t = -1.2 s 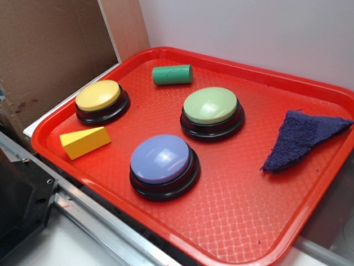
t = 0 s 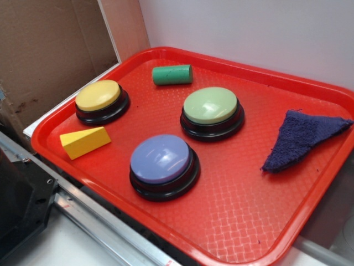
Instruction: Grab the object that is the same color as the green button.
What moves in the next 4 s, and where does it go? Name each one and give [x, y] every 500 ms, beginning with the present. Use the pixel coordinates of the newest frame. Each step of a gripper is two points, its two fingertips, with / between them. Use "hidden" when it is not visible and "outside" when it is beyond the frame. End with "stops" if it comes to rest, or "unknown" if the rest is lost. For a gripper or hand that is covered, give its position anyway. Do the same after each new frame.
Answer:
green cylinder: [173, 75] [173, 75] [173, 75] [173, 75] [173, 75] [173, 75] [173, 75] [169, 67] [121, 7]
robot's right gripper: outside outside/[139, 12] [137, 6]/[142, 21] [143, 28]/[146, 46] [164, 50]/[166, 68] [168, 74]/[170, 91] [166, 77]/[168, 90] [165, 76]/[168, 89] [121, 17]/[139, 23]

